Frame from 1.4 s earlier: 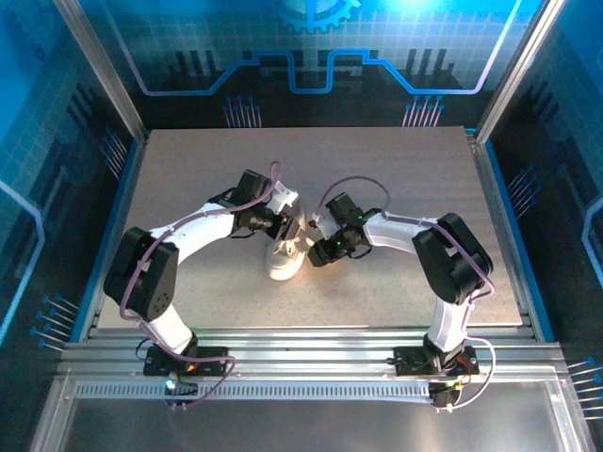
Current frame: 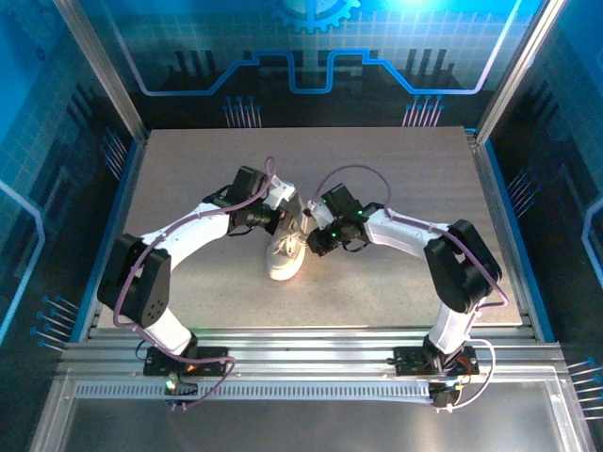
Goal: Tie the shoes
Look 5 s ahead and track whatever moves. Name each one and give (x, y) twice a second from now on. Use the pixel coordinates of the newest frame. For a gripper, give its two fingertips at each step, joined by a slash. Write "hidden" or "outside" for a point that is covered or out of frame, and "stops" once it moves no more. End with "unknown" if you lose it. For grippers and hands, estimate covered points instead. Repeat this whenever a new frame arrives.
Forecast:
robot's left gripper: (291, 221)/(291, 221) (276, 216)/(276, 216) (272, 219)/(272, 219) (265, 219)/(265, 219) (262, 222)/(262, 222) (258, 222)/(265, 223) (254, 209)/(266, 211) (265, 206)/(277, 210) (280, 219)/(291, 225) stops
robot's right gripper: (310, 246)/(311, 246) (316, 243)/(316, 243) (318, 245)/(319, 245) (317, 244)/(317, 244) (316, 246)/(316, 246) (311, 248)/(320, 245) (314, 227)/(322, 226) (301, 225)/(308, 223) (304, 228)/(304, 228) (307, 227)/(307, 227) (322, 228)/(322, 228)

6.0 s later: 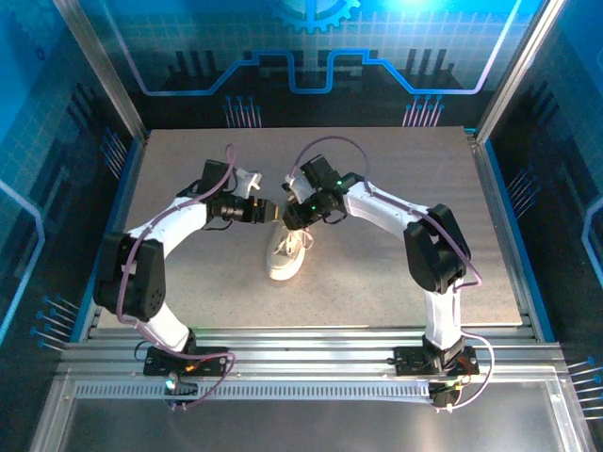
robot's left gripper: (264, 212)/(277, 213) (267, 215)/(278, 214) (275, 207)/(278, 207) (277, 204)/(277, 204) (264, 203)/(264, 203) (256, 211)/(256, 211) (244, 203)/(256, 203) (260, 195)/(268, 199) (267, 217)/(274, 221) (261, 229)/(271, 237) (252, 208)/(261, 221)
robot's right gripper: (287, 224)/(294, 220) (287, 225)/(293, 222) (287, 225)/(293, 222) (287, 225)/(292, 222) (288, 226)/(293, 223) (288, 226)/(293, 223) (300, 213)/(309, 207) (317, 241)/(327, 237) (306, 242)/(314, 240) (307, 236)/(307, 236) (309, 233)/(309, 233)

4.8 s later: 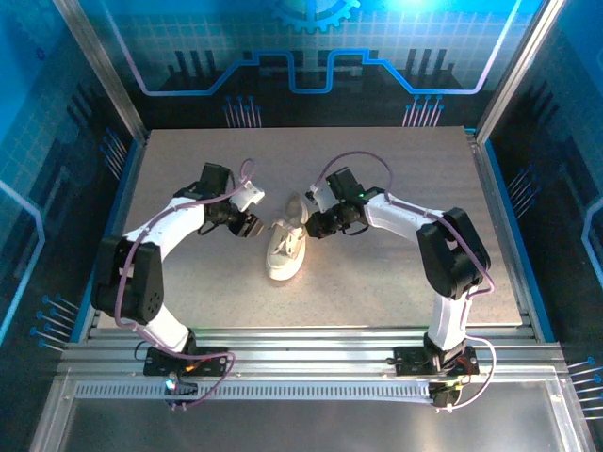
robot's left gripper: (249, 217)/(260, 227) (261, 202)/(266, 217) (275, 206)/(276, 224) (278, 222)/(278, 229) (274, 222)/(274, 222) (263, 221)/(263, 221) stops
robot's right gripper: (307, 232)/(307, 232) (309, 232)/(309, 232) (310, 232)/(310, 232) (310, 231)/(310, 231) (313, 232)/(314, 232) (315, 233)/(315, 233) (316, 232)/(316, 232) (319, 228)/(319, 228) (329, 231)/(329, 231) (312, 225)/(321, 221) (304, 232)/(309, 229)

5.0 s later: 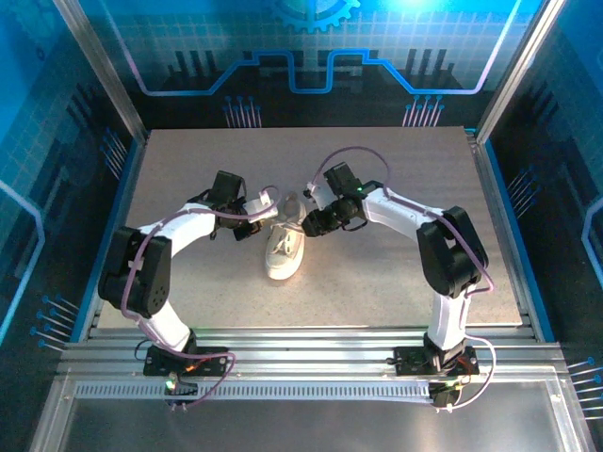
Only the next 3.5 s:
robot's left gripper: (259, 223)/(259, 223) (259, 214)/(259, 214) (256, 216)/(256, 216) (255, 225)/(255, 225) (242, 206)/(250, 218) (203, 172)/(226, 183) (198, 222)/(229, 225) (203, 212)/(234, 214)
robot's right gripper: (304, 232)/(309, 230) (314, 231)/(315, 231) (321, 236)/(321, 236) (320, 238)/(320, 238) (324, 225)/(337, 218) (365, 195)/(392, 185) (388, 215)/(420, 212) (388, 215)/(418, 211)

